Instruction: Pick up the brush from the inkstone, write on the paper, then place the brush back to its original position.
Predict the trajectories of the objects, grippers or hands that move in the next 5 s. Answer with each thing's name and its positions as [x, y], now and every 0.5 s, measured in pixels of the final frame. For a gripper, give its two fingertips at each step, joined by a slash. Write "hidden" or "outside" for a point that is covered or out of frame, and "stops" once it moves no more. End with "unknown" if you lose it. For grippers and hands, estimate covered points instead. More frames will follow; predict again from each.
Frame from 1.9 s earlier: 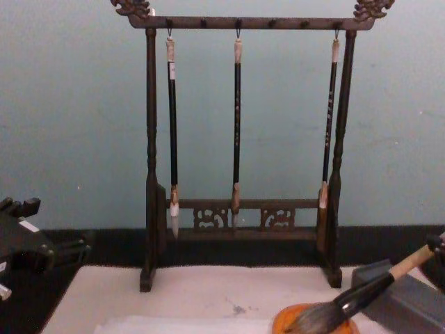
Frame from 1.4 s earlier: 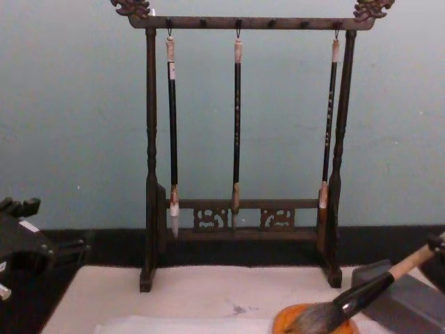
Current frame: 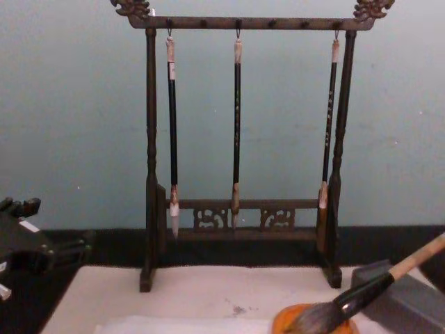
large calligraphy brush with wooden handle: [367, 289] [367, 289] [367, 289] [367, 289] [367, 289] [367, 289] [367, 289] [367, 289] [367, 290] [363, 280] [357, 243]
right gripper: outside outside outside outside outside outside [412, 212]/[435, 268] [415, 220]/[431, 253] [422, 228]/[427, 237] [411, 210]/[416, 220] [393, 157]/[400, 167]

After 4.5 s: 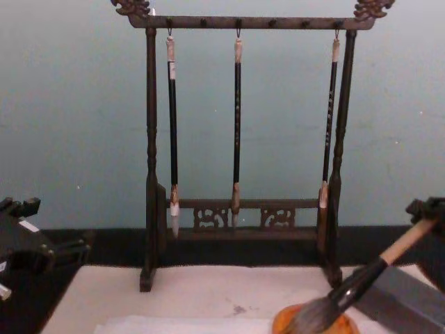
large calligraphy brush with wooden handle: [363, 279] [356, 240] [345, 214] [321, 215] [283, 251] [261, 287] [280, 279] [277, 267] [251, 269] [246, 284] [259, 284]
right gripper: [410, 209]/[416, 219] [392, 154]/[399, 164] [359, 117]/[366, 123] [314, 113]/[323, 114] [268, 143]/[278, 142] [240, 184]/[251, 181] [258, 183]/[269, 179] [255, 168]/[267, 164] [229, 160]/[242, 156] [222, 175]/[235, 171] [235, 181]/[247, 177]

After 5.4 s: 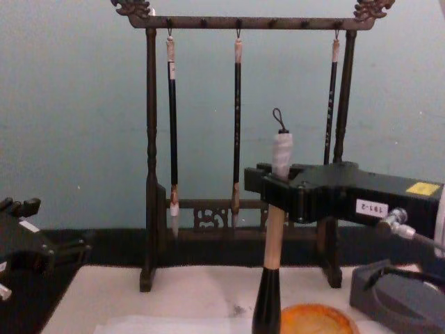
large calligraphy brush with wooden handle: [270, 277] [269, 274] [277, 226] [296, 218] [316, 209] [335, 201] [366, 224] [376, 258] [378, 276] [375, 279] [372, 280]
right gripper: [248, 180]/[259, 175] [246, 176]/[258, 171] [259, 128]/[272, 124] [292, 119]/[304, 119] [325, 110]/[335, 114] [358, 101]/[367, 109] [400, 147]/[406, 159] [413, 186]/[418, 198] [415, 208]/[421, 220] [413, 215]/[419, 227] [411, 218]/[417, 231]

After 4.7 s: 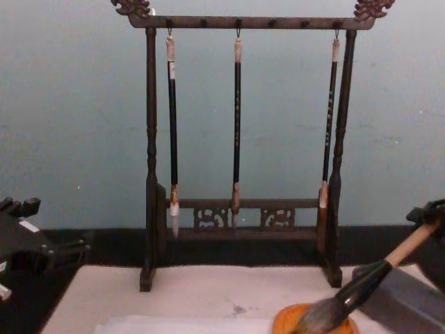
right gripper: [411, 215]/[417, 228] [410, 220]/[417, 233] [410, 221]/[417, 235] [405, 215]/[422, 250] [401, 207]/[428, 262] [404, 204]/[431, 258] [424, 215]/[442, 244] [423, 237]/[432, 204] [392, 228]/[444, 207] [386, 231]/[443, 209] [382, 233]/[442, 211]

